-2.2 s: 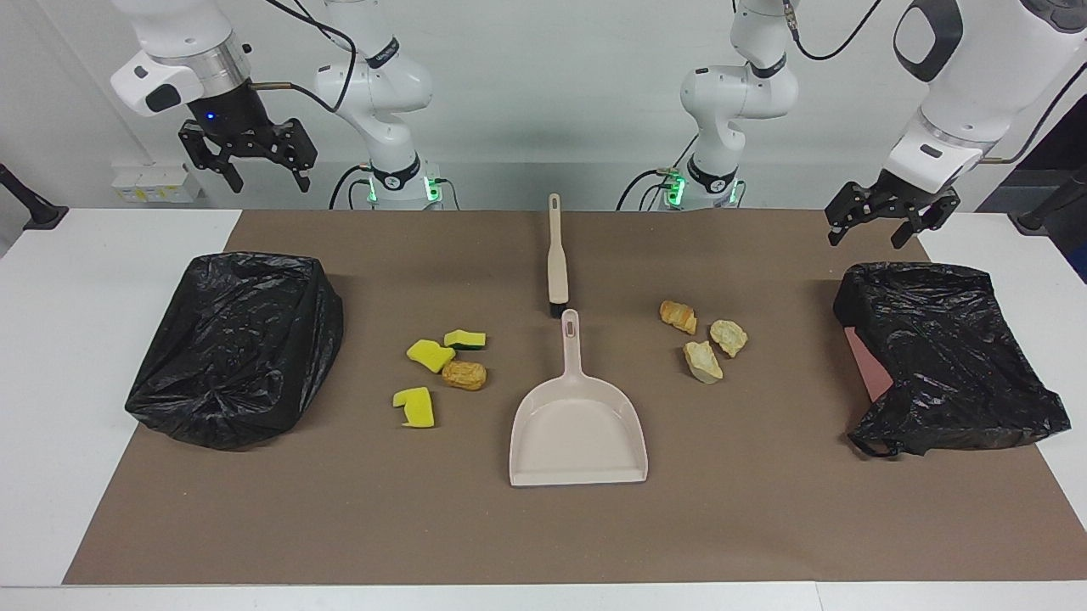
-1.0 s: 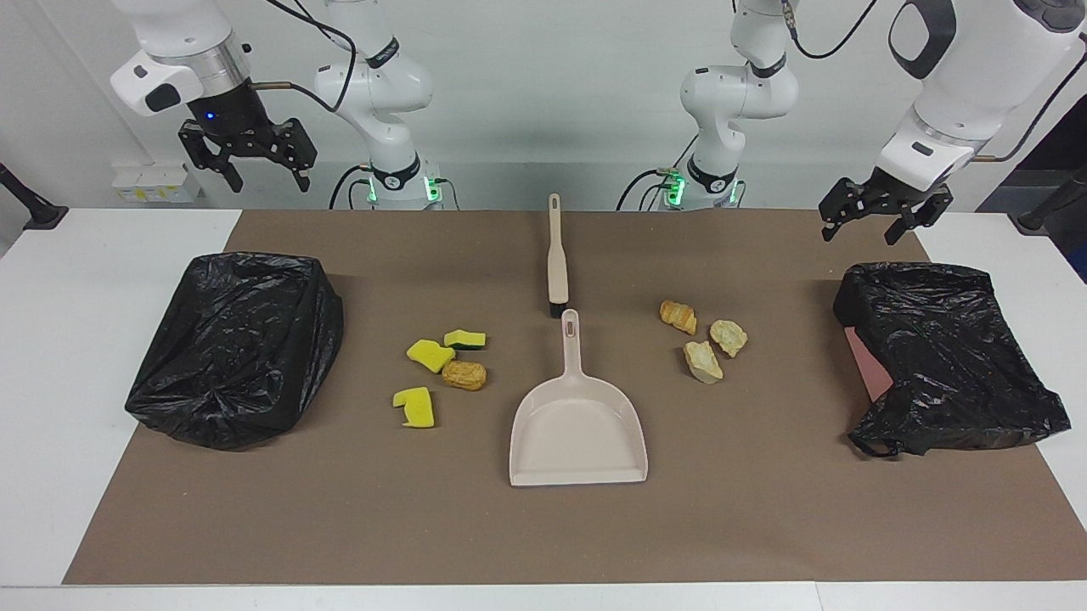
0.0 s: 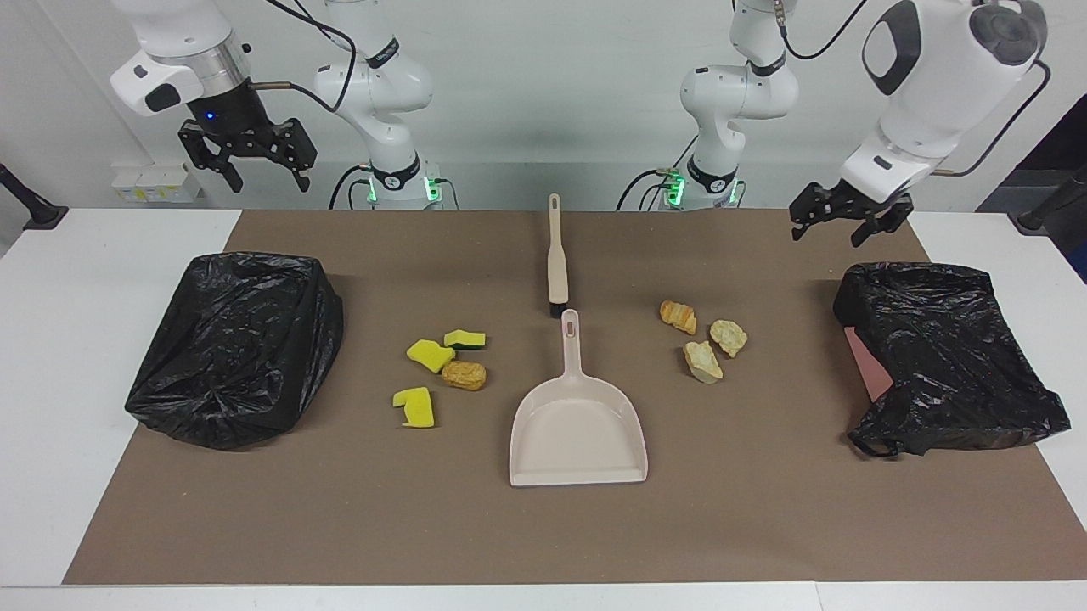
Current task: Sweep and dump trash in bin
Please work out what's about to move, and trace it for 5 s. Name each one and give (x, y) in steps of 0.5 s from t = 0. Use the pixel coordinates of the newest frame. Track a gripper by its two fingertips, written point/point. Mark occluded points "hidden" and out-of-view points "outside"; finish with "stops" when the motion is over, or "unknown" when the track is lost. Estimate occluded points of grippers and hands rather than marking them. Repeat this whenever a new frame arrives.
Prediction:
beige hand brush: (555, 256) (555, 256) (555, 256) (555, 256) (555, 256) (555, 256) (555, 256) (568, 259) (619, 271) (692, 294) (758, 308)
robot's left gripper: (800, 236)/(855, 241) (722, 250)/(773, 262) (631, 250)/(677, 261) (571, 235)/(613, 242) (543, 223)/(584, 229) (538, 227)/(577, 232) (546, 234)/(566, 236) (561, 232)/(572, 233) (601, 237)/(613, 236) (666, 264)/(678, 260) (734, 284)/(746, 280)
robot's right gripper: (241, 188)/(304, 188) (241, 188)/(304, 188) (241, 188)/(304, 188) (241, 188)/(304, 188) (241, 188)/(304, 188) (241, 188)/(304, 188) (241, 188)/(304, 188) (243, 188)/(305, 187) (294, 212)/(357, 207) (426, 284)/(480, 280) (500, 319)/(550, 316)

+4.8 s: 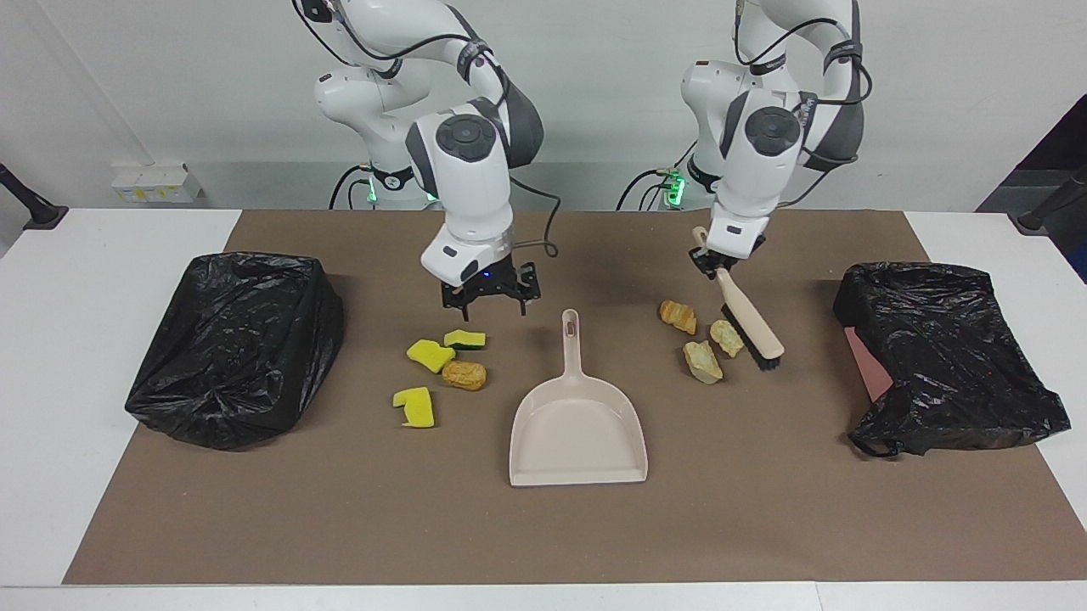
beige hand brush: (741, 302) (786, 317) (772, 327) (742, 324) (735, 322) (733, 321) (714, 314) (654, 295) (633, 284) (668, 289) (678, 287)
beige dustpan: (577, 417) (577, 417) (577, 417) (578, 414) (575, 381) (576, 324) (598, 314) (598, 314) (597, 314) (586, 314) (531, 316)
small striped croissant: (678, 316) (678, 316) (678, 316) (678, 316) (678, 316) (676, 315) (665, 310) (633, 292) (603, 290) (595, 287) (544, 285)
pale round pastry piece: (729, 336) (729, 336) (729, 336) (714, 332) (710, 331) (708, 331) (687, 327) (628, 318) (606, 312) (599, 311) (543, 312)
pale oblong pastry piece: (701, 360) (701, 360) (701, 360) (701, 360) (700, 360) (699, 360) (689, 360) (639, 351) (615, 346) (606, 347) (537, 350)
robot's left gripper: (710, 276)/(722, 272) (763, 287)/(775, 285) (753, 295)/(765, 295) (725, 292)/(737, 293) (723, 292)/(736, 293) (723, 292)/(735, 292) (703, 287)/(715, 287) (640, 268)/(652, 269) (621, 259)/(632, 259) (657, 256)/(669, 256) (666, 255)/(678, 254)
robot's right gripper: (468, 317)/(520, 312) (546, 327)/(593, 322) (549, 338)/(591, 334) (555, 341)/(571, 338) (495, 309)/(507, 298) (499, 303)/(503, 290) (523, 300)/(526, 288) (523, 300)/(526, 288) (523, 300)/(525, 287) (517, 298)/(520, 286) (453, 281)/(460, 268)

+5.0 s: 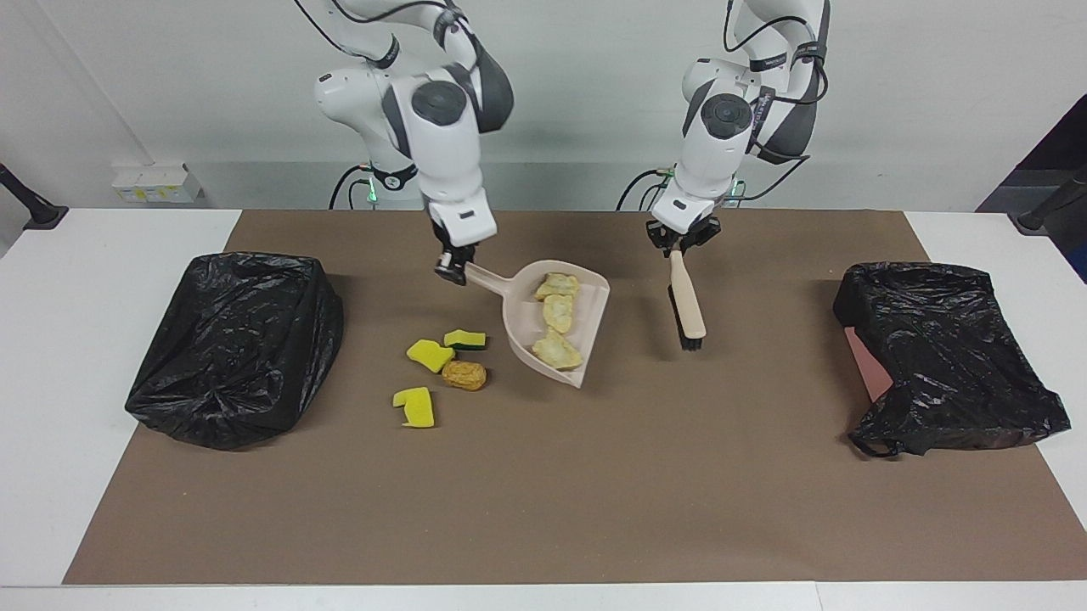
beige hand brush: (683, 289) (639, 272) (612, 262) (604, 259) (596, 257) (593, 256) (593, 256) (593, 256) (593, 256) hidden (593, 256)
beige dustpan: (547, 316) (383, 316) (240, 298) (198, 285) (170, 279) (184, 274) (334, 316) (477, 377) (567, 410) (605, 429) (608, 429)
small striped croissant: (559, 285) (414, 285) (274, 270) (269, 273) (282, 283) (287, 287) hidden (287, 287) stops
pale round pastry piece: (559, 312) (402, 314) (260, 298) (250, 289) (256, 282) (258, 280) (258, 280) (258, 280) (260, 283) (235, 293) (239, 294)
pale oblong pastry piece: (555, 350) (375, 353) (230, 333) (241, 328) (268, 334) (278, 336) hidden (278, 336) stops
robot's left gripper: (666, 256)/(679, 255) (626, 241)/(638, 240) (597, 236)/(608, 235) (590, 234)/(601, 234) (581, 236)/(617, 235) (605, 257)/(645, 253) (671, 274)/(717, 270) (747, 275)/(797, 275) (830, 266)/(881, 268) (844, 238)/(902, 238) (828, 228)/(887, 229)
robot's right gripper: (463, 284)/(469, 272) (290, 261)/(303, 250) (140, 237)/(156, 226) (80, 233)/(89, 219) (58, 240)/(59, 224) (57, 204)/(70, 191) (257, 229)/(276, 222) (453, 290)/(471, 287) (552, 325)/(569, 325) (595, 350)/(611, 349) (580, 314)/(627, 312)

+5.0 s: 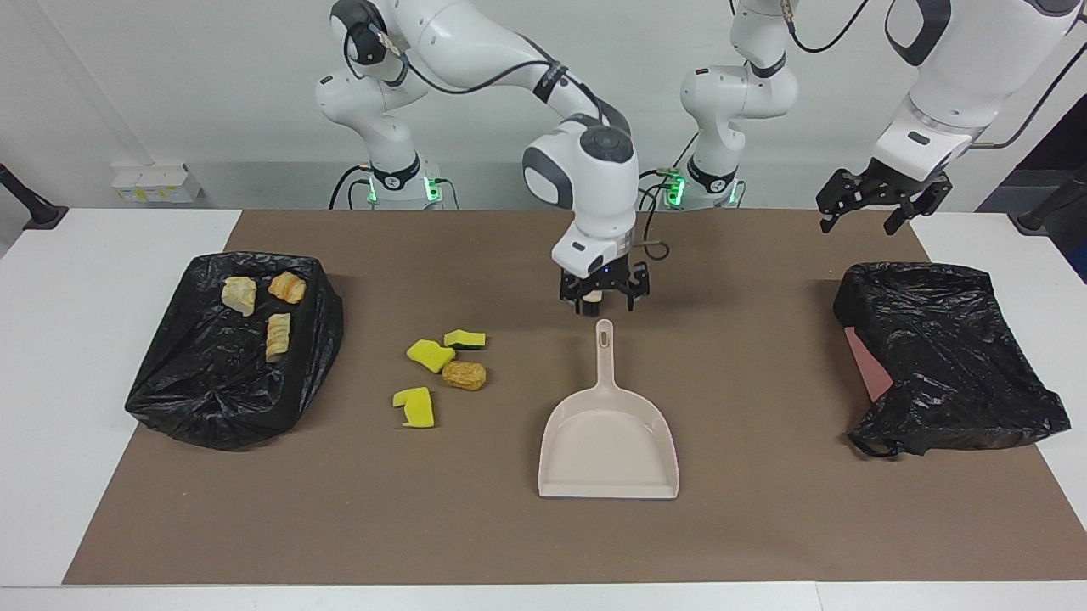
beige hand brush: (593, 256) (593, 256) (593, 256) (593, 256) (593, 259) (557, 264) (476, 287) (408, 314) (408, 322) (431, 311) (415, 307)
beige dustpan: (608, 429) (608, 429) (608, 429) (608, 429) (608, 429) (608, 429) (608, 429) (605, 428) (610, 410) (625, 366) (632, 333)
yellow sponge chunk: (430, 355) (430, 355) (430, 355) (430, 355) (430, 355) (430, 355) (430, 355) (430, 355) (444, 354) (465, 353) (474, 353)
yellow and green sponge piece: (465, 339) (465, 339) (465, 339) (465, 339) (465, 339) (465, 339) (465, 339) (465, 339) (474, 339) (491, 336) (499, 334)
robot's left gripper: (828, 228)/(887, 229) (813, 230)/(871, 233) (760, 254)/(818, 262) (698, 287)/(753, 294) (635, 320)/(686, 328) (597, 339)/(647, 344) (586, 361)/(624, 364) (595, 363)/(610, 364) (621, 341)/(637, 345) (664, 297)/(678, 306) (685, 274)/(696, 285)
robot's right gripper: (580, 311)/(627, 309) (573, 238)/(616, 234) (574, 223)/(613, 220) (576, 222)/(608, 221) (587, 226)/(598, 226) (551, 227)/(563, 227) (470, 239)/(482, 240) (395, 271)/(408, 271) (387, 281)/(399, 281) (442, 267)/(454, 267) (397, 255)/(410, 257)

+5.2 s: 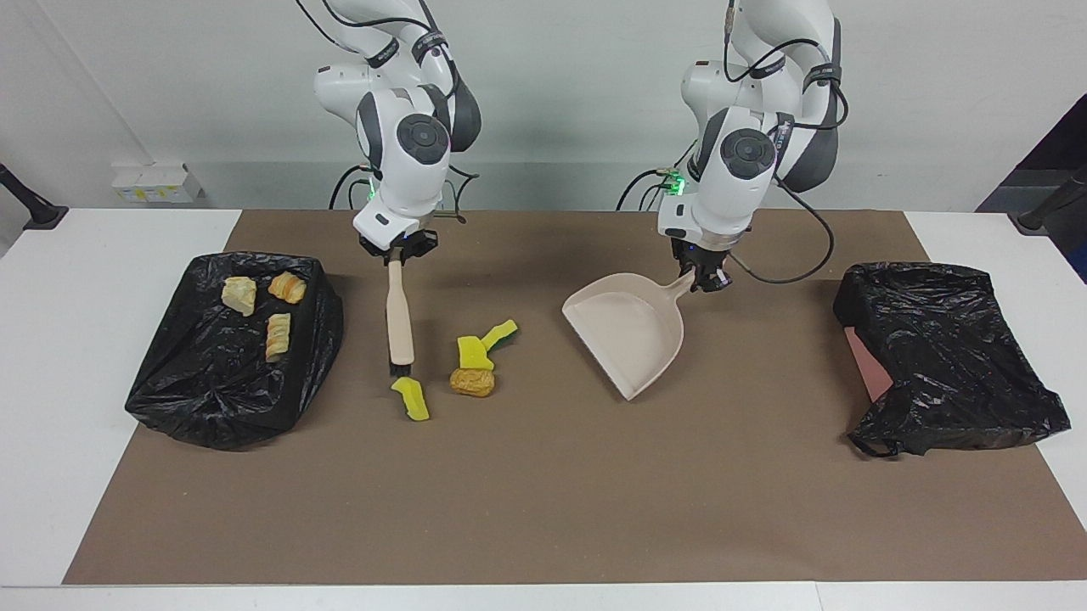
beige hand brush: (397, 311) (356, 351) (359, 374) (398, 368) (463, 333) (506, 301) (497, 298) (482, 322) (505, 311) (508, 293) (496, 272)
beige dustpan: (630, 328) (603, 320) (588, 319) (581, 319) (579, 319) (575, 319) (572, 319) (572, 319) (572, 319) (585, 324) (609, 330)
yellow sponge chunk: (474, 353) (474, 353) (474, 353) (474, 353) (503, 330) (536, 304) (548, 295) (545, 299) (544, 296) (554, 299) (577, 303)
yellow and green sponge piece: (499, 334) (499, 334) (499, 334) (499, 334) (528, 313) (563, 296) (578, 293) (577, 295) (577, 295) (588, 300) (611, 305)
notched yellow sponge piece: (411, 399) (394, 411) (391, 412) (414, 397) (483, 355) (535, 321) (543, 321) (533, 334) (545, 323) (561, 324) (586, 330)
golden brown bread roll: (472, 382) (472, 382) (472, 382) (472, 382) (508, 374) (531, 369) (533, 368) (536, 366) (561, 338) (584, 337) (610, 345)
robot's left gripper: (684, 278)/(694, 289) (660, 283)/(667, 295) (641, 283)/(648, 295) (636, 281)/(642, 292) (635, 282)/(642, 293) (630, 286)/(636, 297) (630, 287)/(636, 298) (630, 287)/(636, 298) (630, 287)/(636, 298) (633, 289)/(639, 300) (669, 299)/(675, 311)
robot's right gripper: (387, 262)/(401, 263) (325, 305)/(340, 303) (326, 335)/(340, 332) (366, 327)/(380, 324) (439, 287)/(451, 282) (502, 257)/(512, 251) (460, 244)/(473, 238) (440, 292)/(452, 288) (470, 267)/(481, 261) (487, 245)/(498, 239) (471, 229)/(484, 225)

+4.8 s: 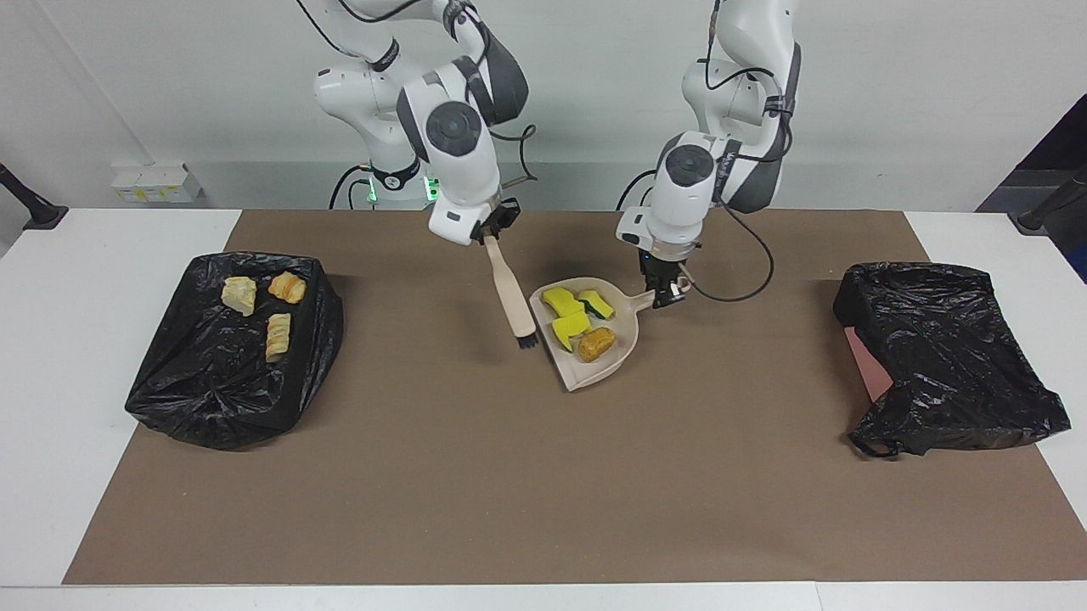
beige hand brush: (508, 287) (478, 249) (530, 248) (544, 251) stops
beige dustpan: (594, 328) (633, 333) (686, 329) (760, 327) (845, 324) (936, 314) (1011, 323) (1019, 341) (1032, 325) (1053, 307) (1063, 292)
yellow sponge chunk: (562, 302) (599, 304) (647, 294) (719, 292) (802, 288) (889, 279) (960, 291) (965, 309) (961, 314) (950, 319) (953, 319)
yellow and green sponge piece: (596, 304) (635, 307) (684, 301) (757, 299) (841, 296) (930, 289) (1009, 296) (1014, 314) (1002, 326) (980, 344) (982, 353)
notched yellow sponge piece: (571, 328) (611, 333) (661, 328) (736, 327) (821, 324) (909, 313) (980, 321) (978, 343) (957, 353) (949, 358) (949, 358)
golden brown bread roll: (594, 343) (635, 349) (689, 348) (765, 349) (850, 344) (940, 333) (1014, 342) (1011, 363) (941, 379) (921, 384) (921, 384)
robot's left gripper: (648, 295)/(655, 306) (694, 301)/(701, 313) (750, 294)/(759, 308) (830, 300)/(839, 315) (917, 300)/(927, 315) (1015, 284)/(1026, 299) outside outside outside outside outside
robot's right gripper: (483, 242)/(495, 237) (472, 199)/(486, 198) (526, 202)/(539, 203) (539, 212)/(550, 212) (539, 219)/(550, 219) (535, 221)/(566, 220) (488, 262)/(533, 264) (385, 298)/(438, 301) (271, 257)/(333, 263) (237, 196)/(298, 200) (247, 180)/(309, 182)

